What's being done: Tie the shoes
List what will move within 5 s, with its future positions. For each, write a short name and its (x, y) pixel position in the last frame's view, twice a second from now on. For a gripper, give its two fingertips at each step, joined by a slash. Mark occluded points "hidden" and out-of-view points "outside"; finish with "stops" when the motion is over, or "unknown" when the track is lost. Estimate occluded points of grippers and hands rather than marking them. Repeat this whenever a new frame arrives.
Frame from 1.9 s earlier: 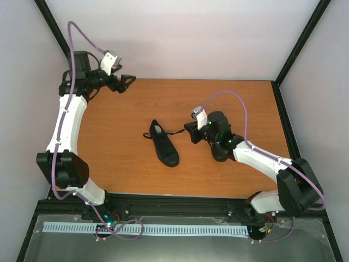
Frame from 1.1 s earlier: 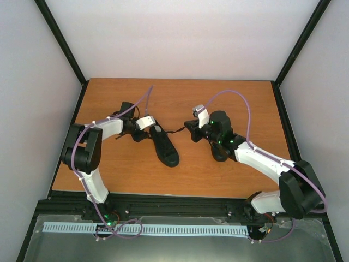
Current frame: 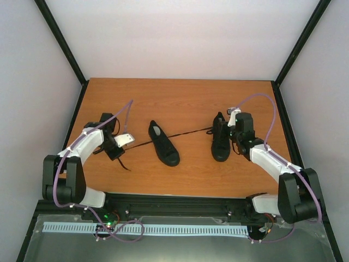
black shoelace: (166, 138) (165, 139) (165, 139) (165, 140) (165, 143) (165, 144) (165, 144) (165, 142) (166, 142) (165, 141) (166, 145)
robot's left gripper: (118, 155)/(118, 155) (109, 154)/(110, 154) (110, 152)/(110, 153) (129, 145)/(129, 145) (147, 145)/(148, 145) (154, 147)/(154, 147) (146, 130)/(146, 130) (145, 121)/(146, 121) (144, 119)/(144, 119) (141, 122)/(141, 122) (140, 130)/(140, 130)
robot's right gripper: (220, 123)/(220, 123) (228, 130)/(229, 130) (234, 132)/(235, 132) (198, 131)/(199, 130) (178, 149)/(179, 148) (173, 155)/(173, 155) (179, 154)/(179, 153) (165, 144)/(174, 133) (152, 136)/(156, 130) (153, 130)/(156, 127) (159, 127)/(159, 127)

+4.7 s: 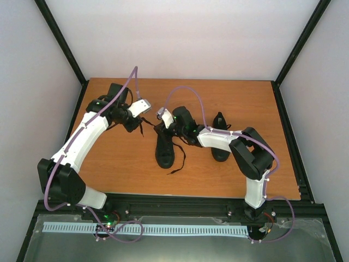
black shoelace: (165, 141) (166, 148) (168, 149) (168, 149) (168, 149) (168, 148) (168, 148) (168, 149) (168, 149) (169, 138) (163, 134)
robot's left gripper: (141, 122)/(141, 122) (146, 148)/(146, 148) (153, 128)/(159, 137) (159, 128)/(162, 131) (159, 128)/(163, 131) (162, 132)/(162, 132) stops
robot's right gripper: (155, 128)/(155, 128) (161, 128)/(161, 128) (161, 128)/(161, 128) (161, 126)/(162, 126) (161, 126)/(162, 126) (161, 126)/(162, 126) (168, 128)/(176, 126) (174, 175)/(178, 164) (178, 172)/(178, 169) (177, 129)/(177, 129) (159, 109)/(159, 109)

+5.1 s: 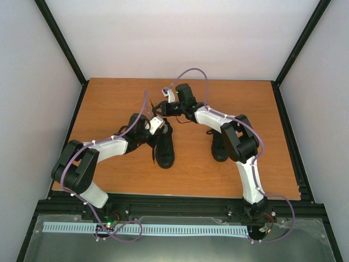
black shoelace: (161, 134) (162, 136) (162, 138) (162, 139) (162, 139) (162, 139) (161, 138) (161, 138) (161, 138) (160, 139) (161, 142)
robot's left gripper: (163, 134)/(163, 134) (163, 134)/(163, 134) (163, 134)/(163, 134) (163, 134)/(163, 134) (163, 133)/(163, 133) (162, 133)/(164, 134) (155, 127)/(160, 136) (152, 122)/(158, 129) (157, 125)/(157, 125) (150, 136)/(150, 136) (153, 156)/(153, 156)
robot's right gripper: (153, 110)/(154, 110) (153, 112)/(159, 112) (164, 119)/(171, 120) (160, 123)/(166, 125) (161, 125)/(164, 126) (163, 127)/(163, 127) (165, 129)/(165, 129) (165, 129)/(165, 130) (165, 130)/(166, 130) (166, 126)/(166, 127) (166, 125)/(167, 125)

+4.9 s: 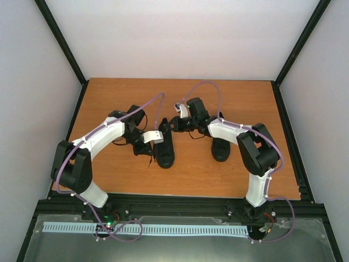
black shoelace: (160, 142) (163, 144) (168, 145) (170, 144) (169, 144) stops
robot's left gripper: (152, 155)/(152, 155) (165, 168)/(165, 168) (183, 156)/(183, 157) (177, 149)/(176, 160) (160, 133)/(161, 143) (160, 128)/(161, 138) (163, 131)/(163, 136) (164, 133)/(164, 134) stops
robot's right gripper: (166, 126)/(167, 126) (167, 123)/(167, 123) (167, 122)/(167, 123) (166, 122)/(167, 122) (165, 122)/(166, 122) (165, 122)/(165, 122) (165, 123)/(165, 123) (164, 123)/(167, 123) (167, 126)/(171, 126) (168, 131)/(172, 131) (168, 131)/(170, 131)

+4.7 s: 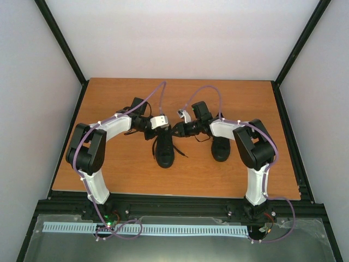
robot's right gripper: (169, 133)/(173, 133) (167, 131)/(169, 131) (166, 134)/(167, 134) (165, 133)/(165, 133) (167, 132)/(170, 131) (172, 133)/(173, 133) (164, 131)/(165, 130) stops

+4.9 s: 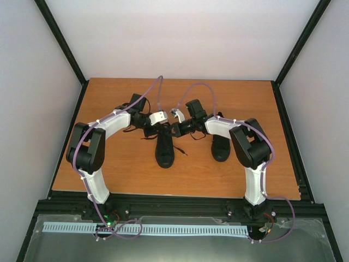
robot's left gripper: (163, 129)/(164, 132) (161, 127)/(163, 134) (160, 119)/(162, 132) (163, 122)/(164, 126) (157, 125)/(157, 125) (153, 129)/(153, 129) (153, 130)/(153, 130) (153, 130)/(153, 131) (147, 125)/(150, 133) (152, 123)/(152, 136) (157, 126)/(156, 138)

